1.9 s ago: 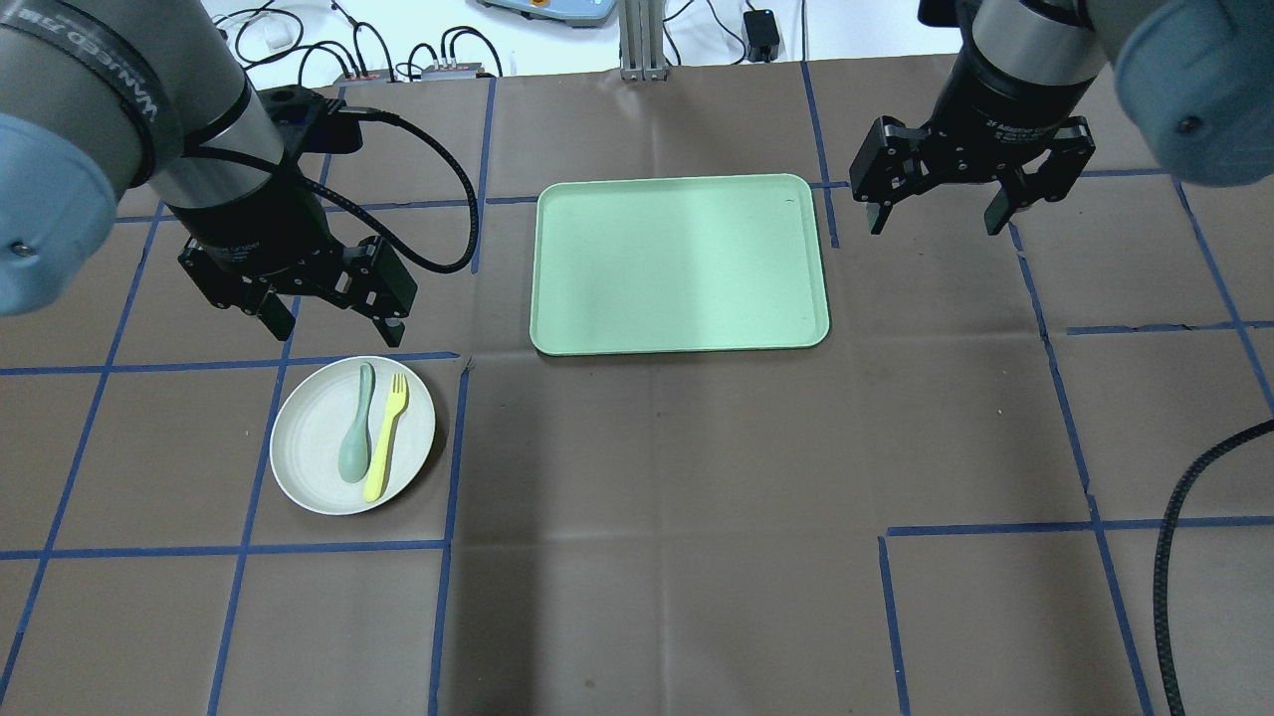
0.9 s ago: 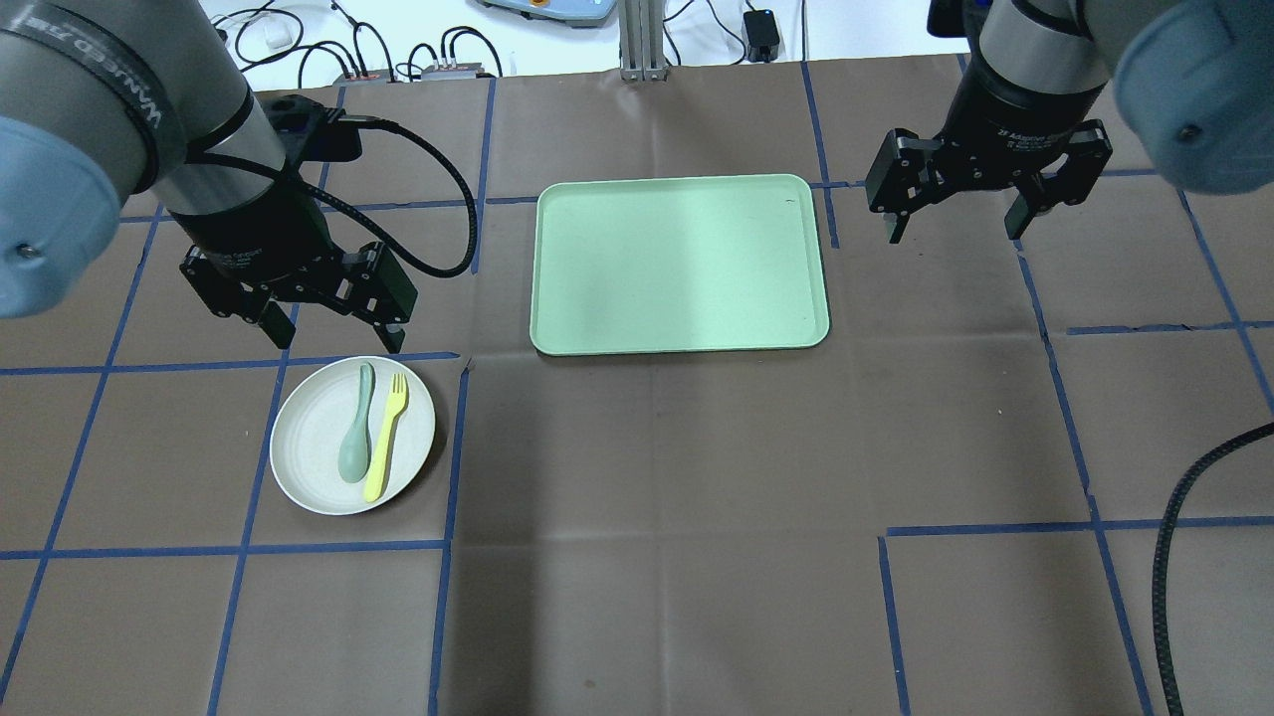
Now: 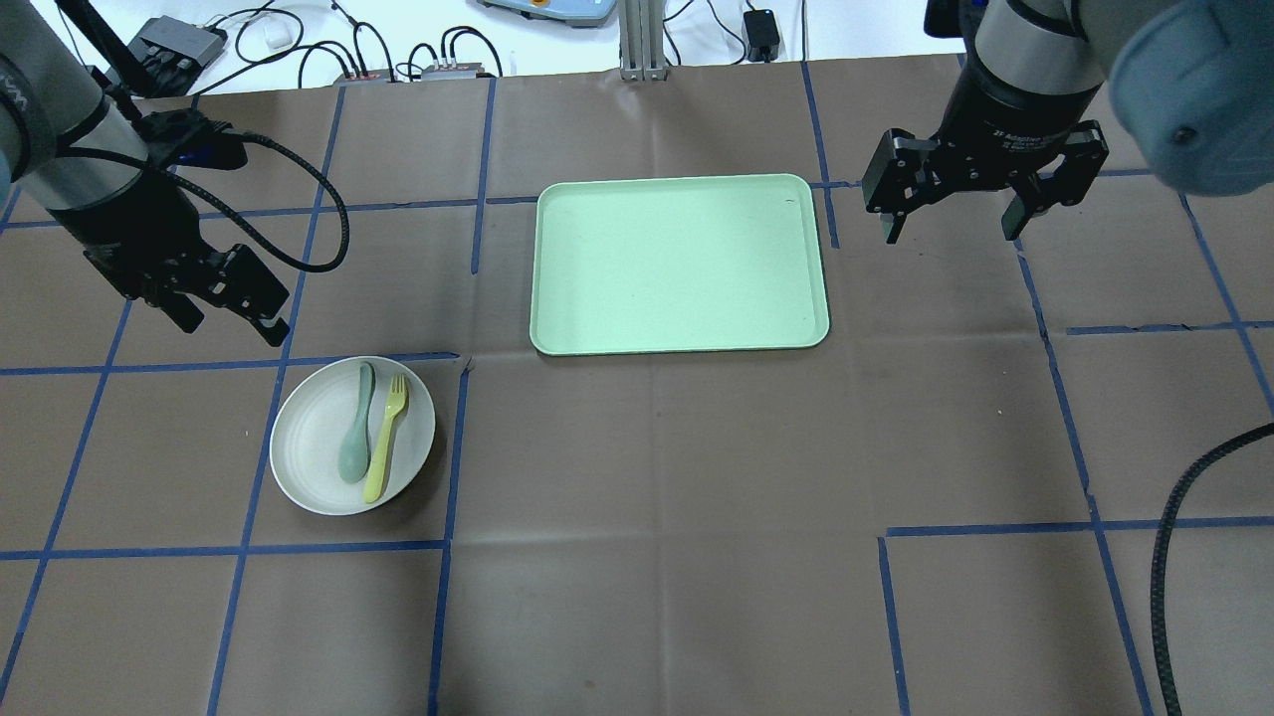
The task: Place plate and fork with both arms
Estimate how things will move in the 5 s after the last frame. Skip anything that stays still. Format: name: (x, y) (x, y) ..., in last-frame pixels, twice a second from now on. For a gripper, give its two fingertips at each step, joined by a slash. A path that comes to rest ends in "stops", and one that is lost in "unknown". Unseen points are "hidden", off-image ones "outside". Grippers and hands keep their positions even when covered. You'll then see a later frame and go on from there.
white round plate: (352, 436) (352, 436) (352, 436) (352, 436) (352, 436) (354, 434) (394, 399) (439, 359) (498, 308) (579, 260) (630, 241)
yellow fork: (386, 436) (386, 436) (386, 436) (386, 436) (386, 436) (388, 436) (426, 401) (470, 360) (526, 307) (604, 258) (653, 240)
pale green spoon: (356, 426) (356, 426) (356, 426) (356, 426) (356, 426) (358, 426) (397, 393) (442, 354) (499, 304) (578, 257) (628, 239)
robot's left gripper: (204, 330)/(287, 339) (205, 346)/(266, 363) (231, 381)/(281, 394) (251, 393)/(296, 404) (269, 407)/(304, 415) (288, 415)/(296, 417) (293, 406)/(295, 406) (319, 375)/(321, 375) (407, 318)/(409, 318) (494, 259)/(496, 259) (558, 237)/(560, 236)

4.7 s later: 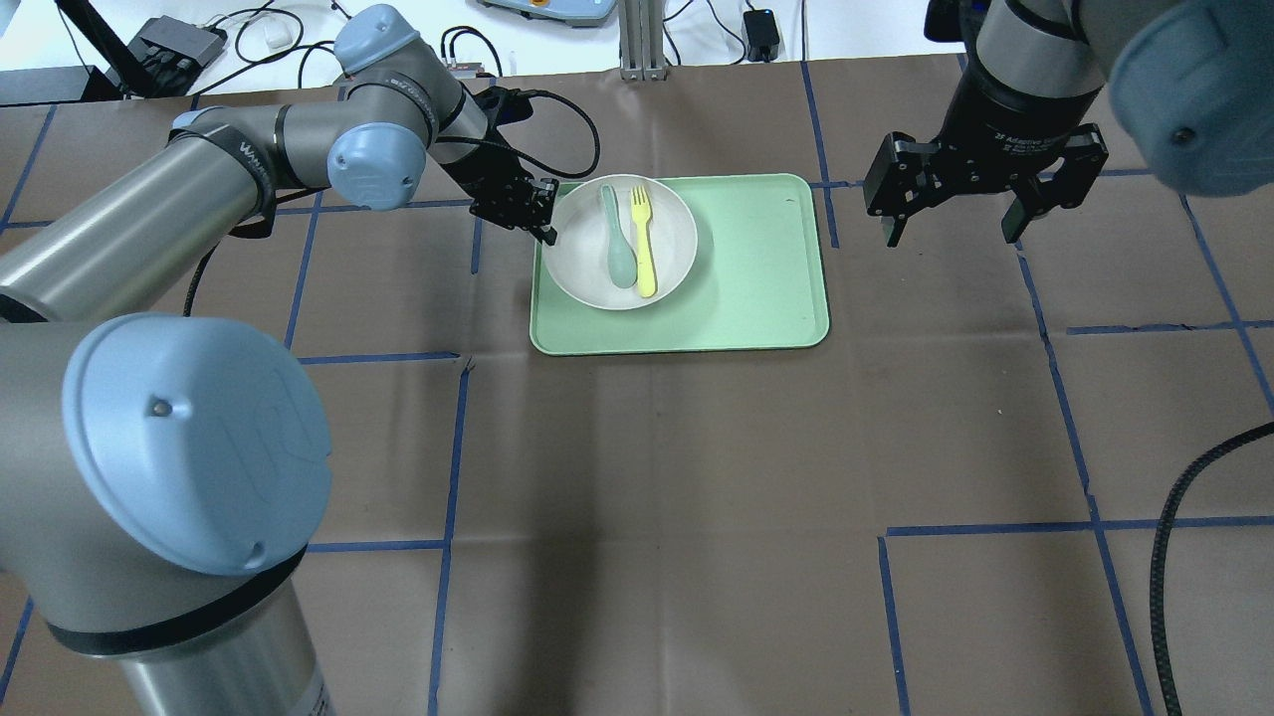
white round plate: (619, 243) (640, 240) stops
yellow fork: (643, 241) (662, 239) stops
pale green spoon: (617, 241) (638, 238) stops
robot's left gripper: (535, 244)/(537, 244) (568, 237)/(570, 237) (565, 239)/(583, 235) (511, 218)/(572, 209) (410, 217)/(497, 212) (296, 343)/(406, 342) (269, 357)/(380, 356) (271, 317)/(380, 317) (273, 304)/(381, 304) stops
robot's right gripper: (894, 237)/(1002, 234) (894, 237)/(1002, 234) (894, 237)/(1003, 234) (891, 234)/(999, 231) (879, 218)/(984, 216) (835, 200)/(931, 197) (736, 162)/(822, 159) (659, 164)/(735, 161) (654, 196)/(720, 192) (659, 218)/(710, 215) (667, 235)/(697, 233)

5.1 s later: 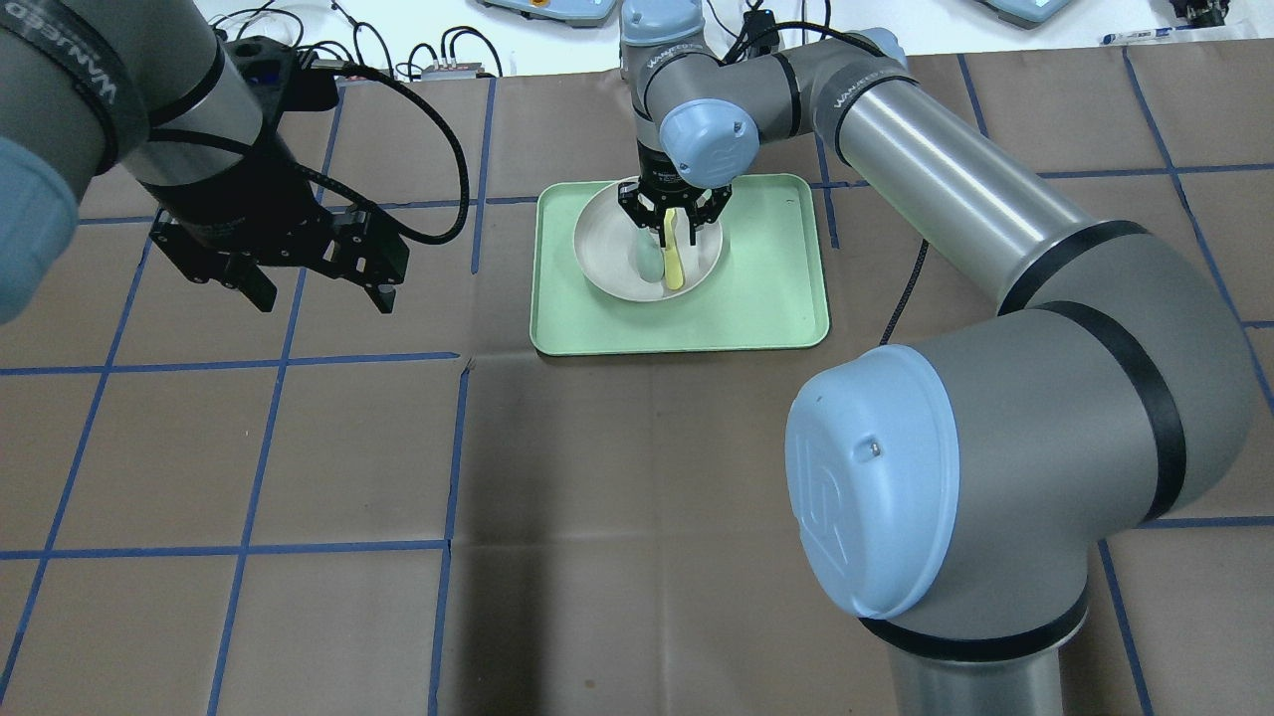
yellow fork: (669, 239) (669, 239) (669, 239) (671, 238) (673, 237) (672, 219) (685, 210) (729, 221) (767, 233) (770, 246) (772, 249)
robot's right gripper: (668, 238)/(695, 237) (664, 247)/(692, 245) (665, 250)/(691, 249) (667, 252)/(689, 251) (671, 250)/(685, 249) (667, 231)/(681, 230) (673, 216)/(688, 216) (732, 221)/(747, 221) (763, 244)/(778, 245) (768, 258)/(782, 258) (766, 252)/(800, 253)

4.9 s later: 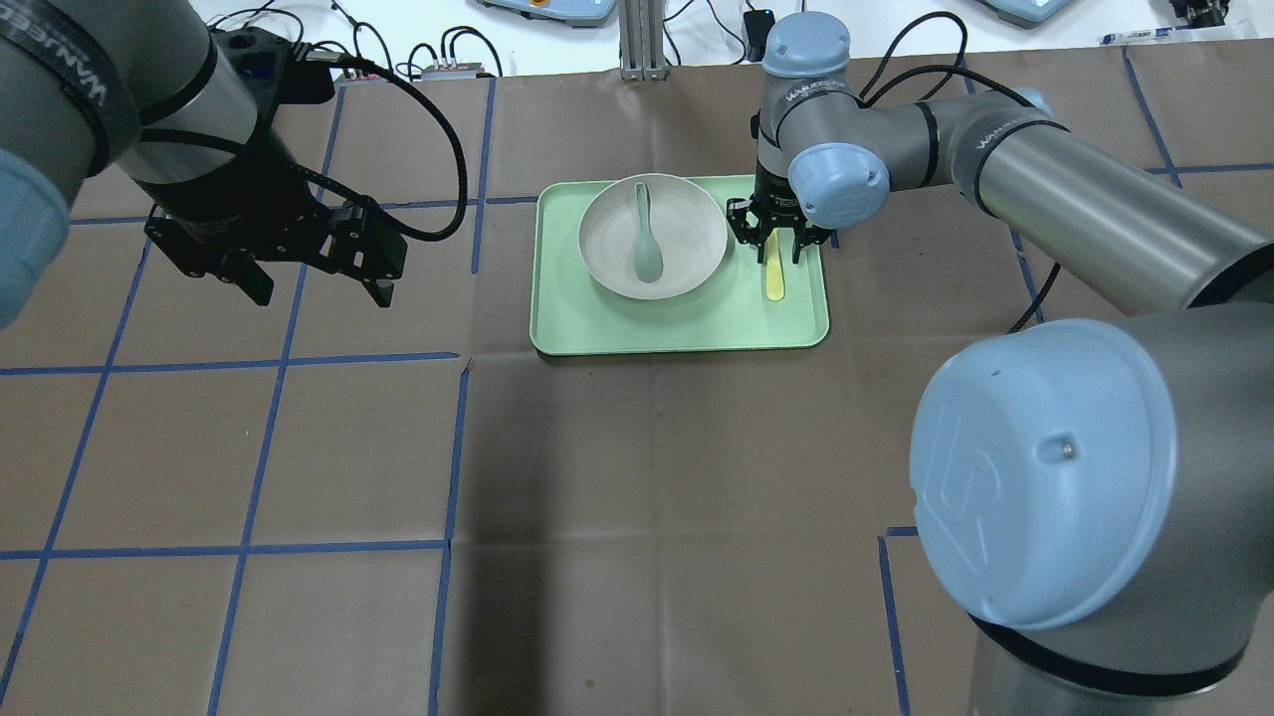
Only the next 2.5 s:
robot's right gripper: (770, 255)/(790, 256) (768, 232)/(839, 232) (844, 228)/(931, 223) (878, 249)/(981, 246) (891, 251)/(998, 247) (891, 250)/(998, 246)

